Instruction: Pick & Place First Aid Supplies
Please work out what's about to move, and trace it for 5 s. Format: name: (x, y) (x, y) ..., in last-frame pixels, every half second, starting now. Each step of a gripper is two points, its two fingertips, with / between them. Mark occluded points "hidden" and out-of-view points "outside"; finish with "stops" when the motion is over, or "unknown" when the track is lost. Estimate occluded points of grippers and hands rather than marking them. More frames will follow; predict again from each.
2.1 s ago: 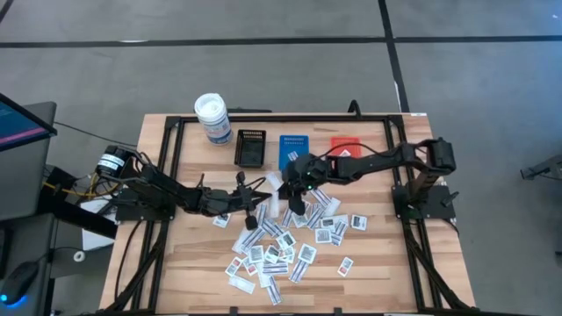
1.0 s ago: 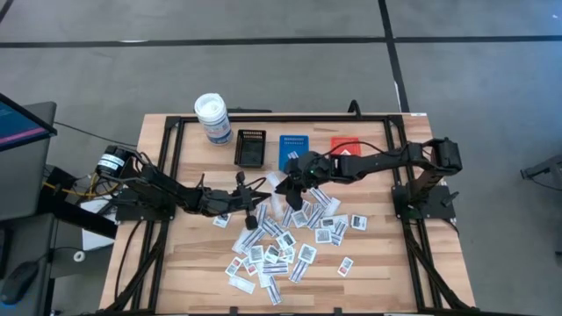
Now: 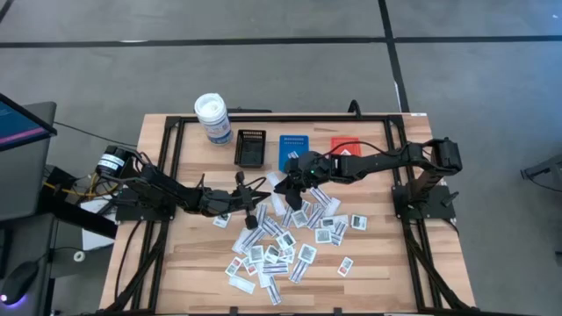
right gripper: (272, 190)/(273, 191) (272, 190)/(273, 192) (273, 192)/(274, 194) (275, 194)/(275, 196) (276, 199)/(277, 201) (278, 201)/(279, 203) (278, 198)/(279, 200) (277, 194)/(278, 198) (279, 194)/(277, 200) stops

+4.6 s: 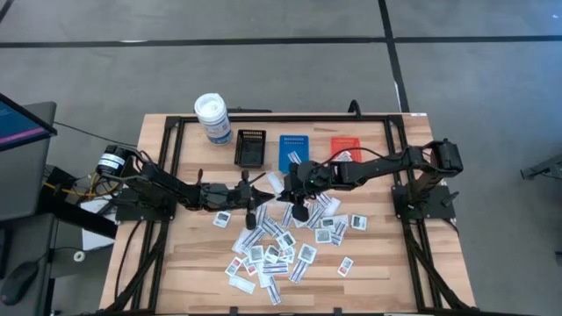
white bandage strip: (279, 198) (281, 197) (283, 196) (284, 196) (286, 196) (289, 176) (293, 158) stops
left gripper: (275, 195)/(275, 197) (275, 194)/(275, 196) (276, 193)/(276, 195) (276, 192)/(276, 194) (275, 190)/(275, 195) (275, 190)/(275, 195) (275, 190)/(275, 196) (273, 192)/(274, 199) (250, 196)/(251, 203) (231, 205)/(231, 213) (223, 212)/(222, 219)
right gripper: (279, 194)/(277, 200) (283, 192)/(279, 200) (286, 191)/(282, 199) (288, 193)/(283, 201) (292, 199)/(290, 203) (295, 181)/(295, 183) (298, 161)/(297, 165) (293, 171)/(293, 177) (298, 182)/(296, 187) (299, 186)/(296, 192) (299, 189)/(296, 195)

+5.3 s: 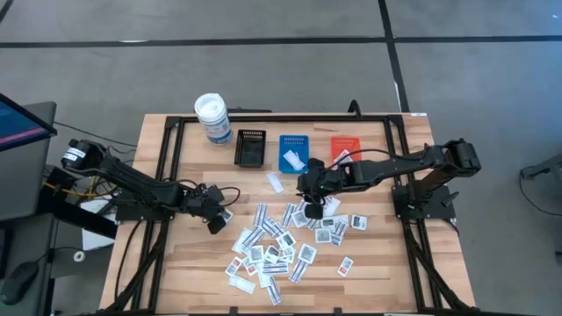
square gray wipe packet: (224, 216) (243, 181) (247, 169) (249, 160) (252, 150) stops
blue-striped bandage strip: (260, 215) (260, 215) (260, 215) (260, 215) (260, 215) (262, 214) (262, 209) (264, 205) stops
left gripper: (225, 214)/(224, 217) (240, 176)/(240, 179) (248, 183)/(248, 187) (254, 193)/(254, 198) (260, 203)/(260, 209) (261, 204)/(262, 209) (263, 201)/(263, 203) (265, 196)/(265, 198) stops
right gripper: (299, 189)/(296, 195) (294, 187)/(292, 194) (291, 191)/(289, 198) (288, 194)/(287, 201) (286, 198)/(285, 205) (281, 196)/(281, 203) (280, 197)/(279, 204) (276, 196)/(275, 202) (271, 193)/(271, 197) stops

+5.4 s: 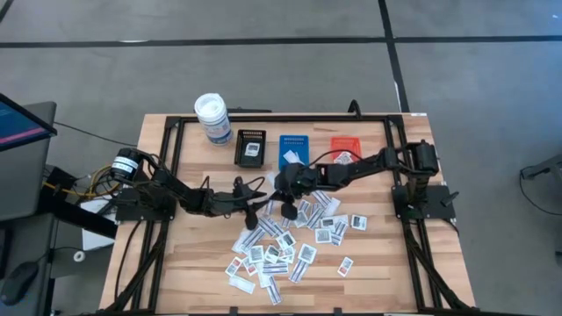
blue-striped bandage strip: (270, 203) (266, 205) (267, 203) (274, 182) (286, 169) (295, 158) stops
left gripper: (267, 193)/(270, 201) (267, 198)/(270, 205) (270, 206)/(270, 208) stops
right gripper: (270, 197)/(270, 198) (265, 200)/(265, 202) (264, 198)/(264, 200) (274, 179)/(274, 181) (287, 163)/(287, 165) (297, 151)/(298, 152) (295, 153)/(297, 154) (294, 156)/(296, 158) (292, 165)/(295, 169) (288, 178)/(288, 184) (283, 187)/(282, 195)

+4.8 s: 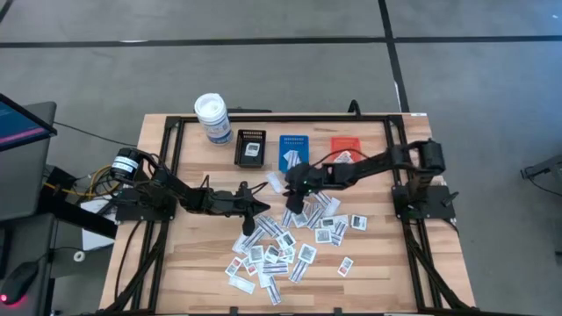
white bandage strip: (275, 183) (275, 183) (275, 183) (275, 183) (276, 185) (279, 184) (288, 163) (294, 152) (293, 155) (291, 157) (291, 159)
right gripper: (284, 187)/(282, 195) (281, 186)/(282, 195) (280, 187)/(280, 195) (279, 188)/(278, 194) (281, 192)/(280, 196) (284, 191)/(284, 193) (292, 171)/(293, 174) (298, 166)/(299, 170) (300, 184)/(301, 190) (301, 202)/(303, 211) (302, 213)/(303, 222)

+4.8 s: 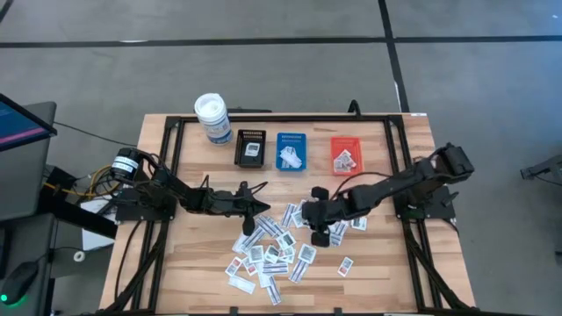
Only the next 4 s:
square gray wipe packet: (299, 219) (299, 217) (298, 214) (297, 212) (287, 194) (286, 188) (286, 187) (282, 187) (278, 186)
left gripper: (270, 206)/(270, 208) (271, 206)/(271, 208) (271, 206)/(271, 207) (271, 205)/(271, 207) (273, 194)/(275, 198) (275, 187)/(277, 193) (275, 188)/(276, 193) stops
right gripper: (302, 213)/(304, 223) (301, 213)/(303, 220) (300, 213)/(301, 218) (299, 212)/(300, 215) (289, 192)/(290, 194) (287, 184)/(288, 186) stops

